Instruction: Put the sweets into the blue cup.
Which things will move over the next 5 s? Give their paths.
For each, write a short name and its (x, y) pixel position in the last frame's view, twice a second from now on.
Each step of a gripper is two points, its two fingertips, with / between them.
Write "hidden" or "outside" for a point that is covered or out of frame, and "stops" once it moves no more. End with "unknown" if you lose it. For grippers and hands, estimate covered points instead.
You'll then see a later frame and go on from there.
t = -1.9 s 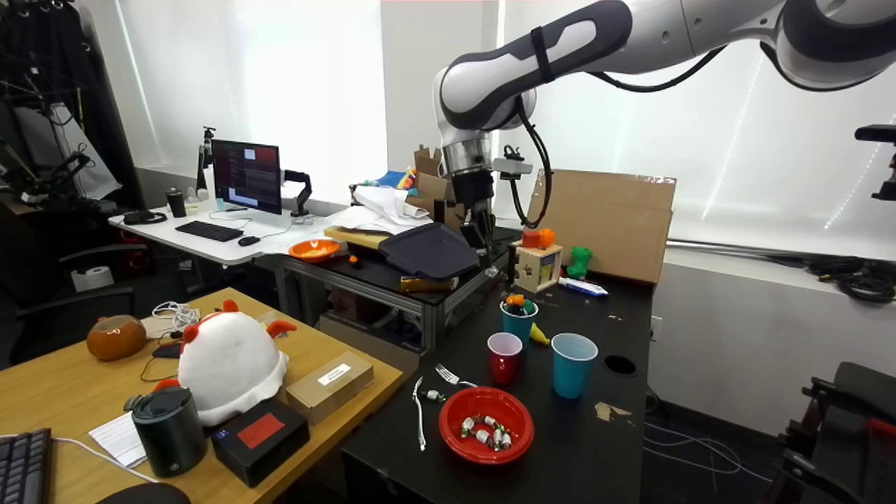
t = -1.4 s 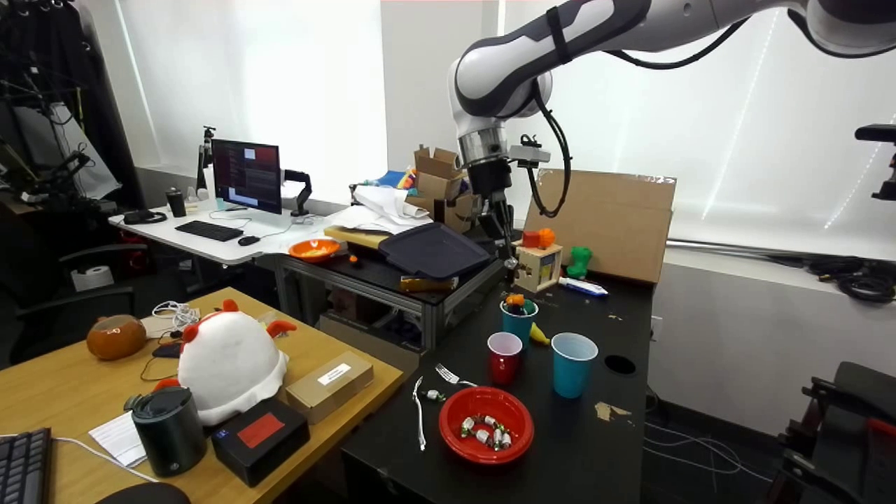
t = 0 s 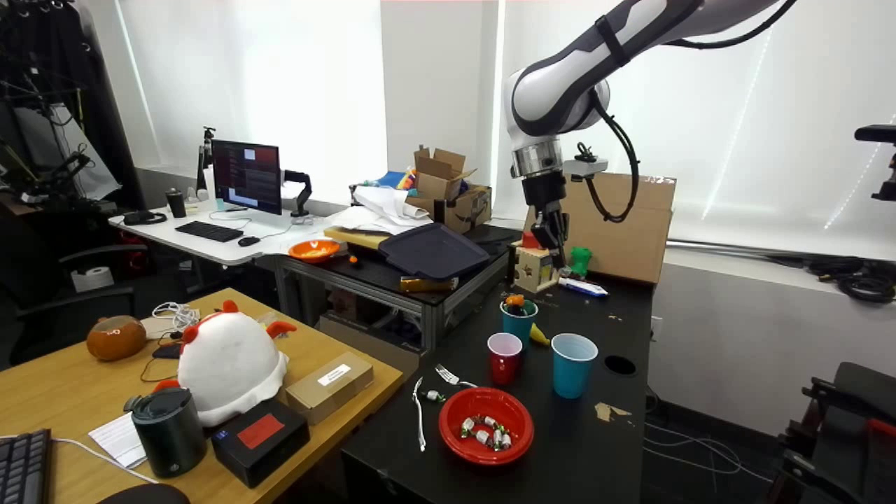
small wrapped sweet: (564, 273) (576, 295) (588, 318) (584, 328) (580, 339) hidden hidden hidden hidden hidden hidden
gripper: (560, 266)/(559, 266) (568, 281)/(567, 281) (584, 311)/(584, 312) (580, 337)/(580, 338) (570, 333)/(570, 333) (571, 328)/(562, 333) (535, 286)/(513, 297) (518, 258)/(500, 271) (519, 230)/(508, 240) (519, 222)/(510, 230) (519, 222)/(510, 230)

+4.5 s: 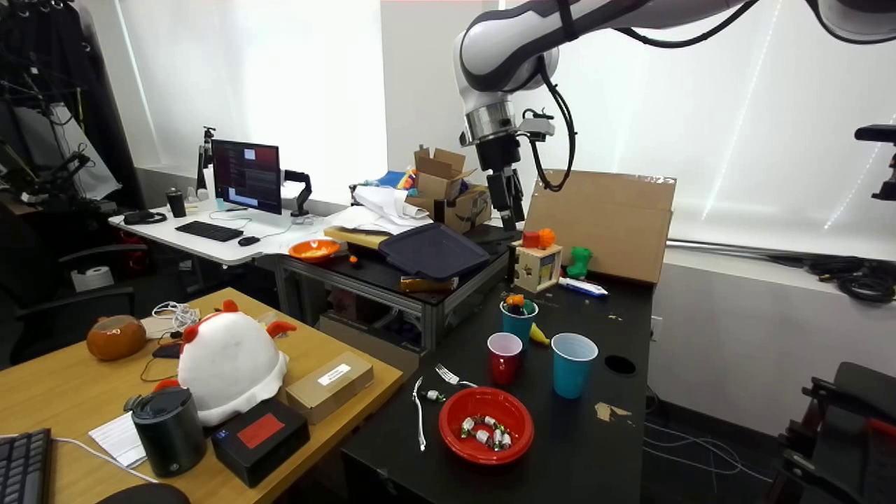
gripper: (519, 222)/(510, 230) (519, 222)/(510, 230) (519, 222)/(510, 230) (519, 224)/(511, 233) (514, 249)/(507, 258) (511, 310)/(501, 332) (498, 333)/(480, 355) (471, 345)/(450, 364) (465, 364)/(443, 384) (476, 388)/(456, 409) (487, 409)/(467, 431)

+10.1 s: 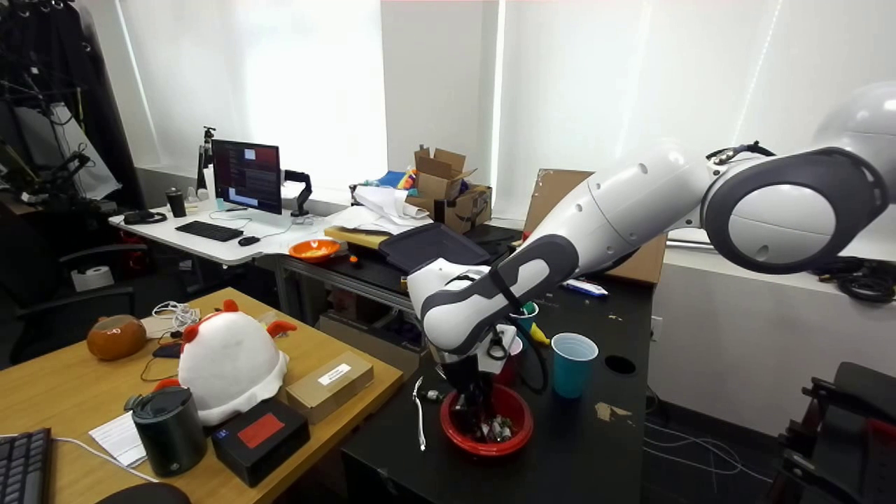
small wrapped sweet: (484, 430) (486, 429) (476, 418) (468, 399) (472, 367) (476, 334) (482, 324) (496, 316) (511, 310) (532, 316) (570, 305)
gripper: (491, 418)/(482, 443) (487, 428)/(485, 434) (464, 415)/(464, 415) (457, 400)/(457, 400) (462, 363)/(462, 364) (465, 333)/(465, 333) (471, 323)/(471, 324) (485, 319)/(485, 319) (501, 313)/(501, 313) (520, 320)/(520, 320) (561, 311)/(561, 311)

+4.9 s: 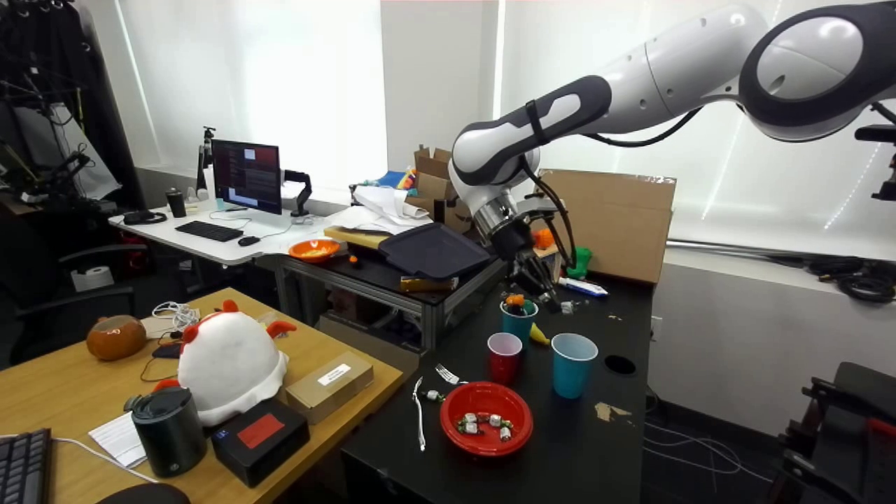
small wrapped sweet: (566, 307) (596, 295) (617, 292) (648, 314) (602, 313) (537, 306) (529, 307) (549, 309) (572, 309) (590, 306) (600, 294)
gripper: (556, 313)/(555, 313) (588, 303)/(587, 303) (606, 295)/(605, 295) (655, 315)/(655, 315) (575, 299)/(574, 300) (514, 293)/(514, 294) (520, 304)/(519, 304) (547, 309)/(546, 310) (569, 310)/(568, 310) (589, 304)/(588, 305) (598, 291)/(597, 292)

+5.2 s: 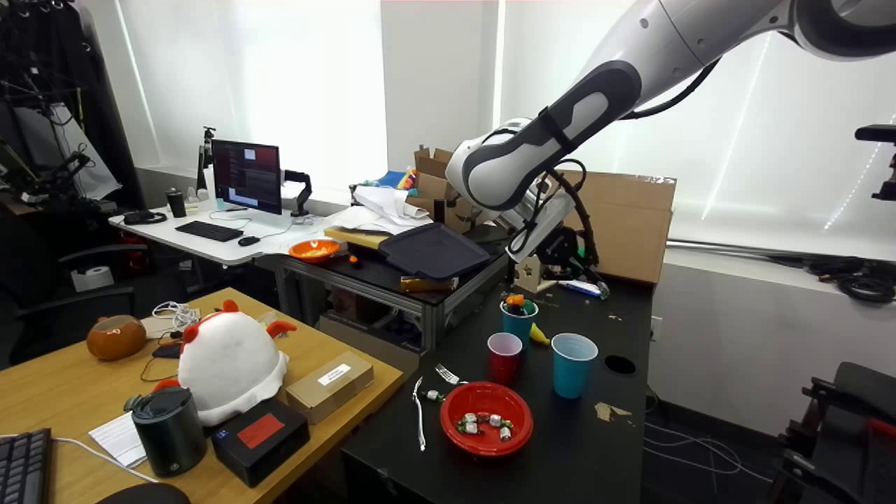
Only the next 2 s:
small wrapped sweet: (603, 290) (605, 277) (587, 275) (532, 280) (472, 286)
gripper: (598, 283)/(598, 284) (598, 268)/(598, 269) (598, 257)/(589, 268) (564, 260)/(536, 283) (502, 257)/(469, 279)

